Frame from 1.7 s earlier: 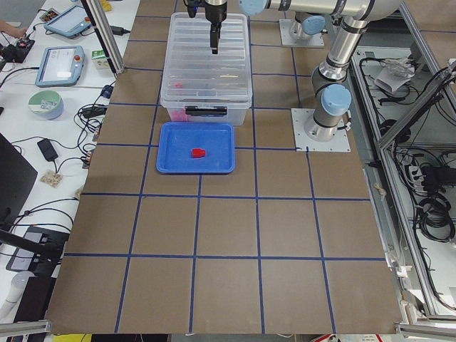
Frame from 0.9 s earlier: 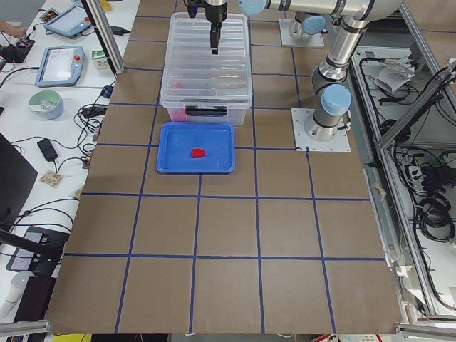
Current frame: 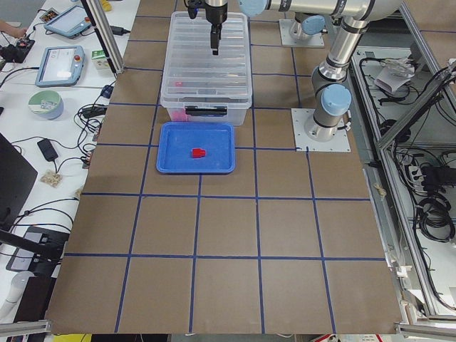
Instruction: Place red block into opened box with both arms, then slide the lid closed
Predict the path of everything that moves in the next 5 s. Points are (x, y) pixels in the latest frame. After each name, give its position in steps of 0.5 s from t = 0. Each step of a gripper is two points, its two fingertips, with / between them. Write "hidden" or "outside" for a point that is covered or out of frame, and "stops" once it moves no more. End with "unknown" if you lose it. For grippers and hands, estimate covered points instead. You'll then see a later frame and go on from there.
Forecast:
red block: (198, 152) (198, 152) (198, 152) (198, 152) (198, 152) (198, 152) (196, 149) (194, 145) (195, 127) (199, 94) (205, 89)
clear plastic box lid: (207, 53) (208, 38) (209, 23) stops
black robot gripper: (215, 55)/(215, 51) (209, 85)/(209, 80) (203, 115)/(203, 109) (200, 146)/(200, 139) (198, 157)/(199, 148) (197, 162)/(198, 151) (194, 157)/(195, 148) (191, 151)/(192, 144) (192, 132)/(192, 126) (196, 99)/(196, 93) (202, 94)/(202, 88)

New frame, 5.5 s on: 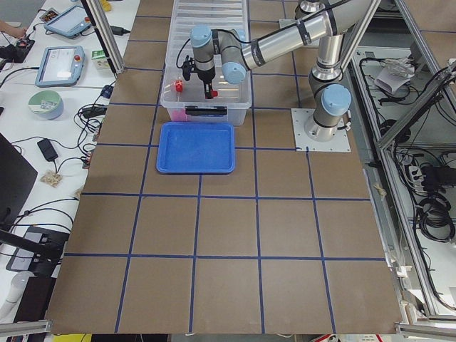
clear plastic box lid: (209, 23) (209, 23) (209, 23) (209, 23) (209, 26) (208, 39) (208, 52) (207, 56) stops
black robot gripper: (209, 98)/(209, 93) (212, 103)/(212, 98) (211, 98)/(211, 93) (209, 94)/(209, 88) (209, 87)/(209, 81) (213, 76)/(213, 70) (217, 64)/(217, 59) (217, 59)/(217, 54) stops

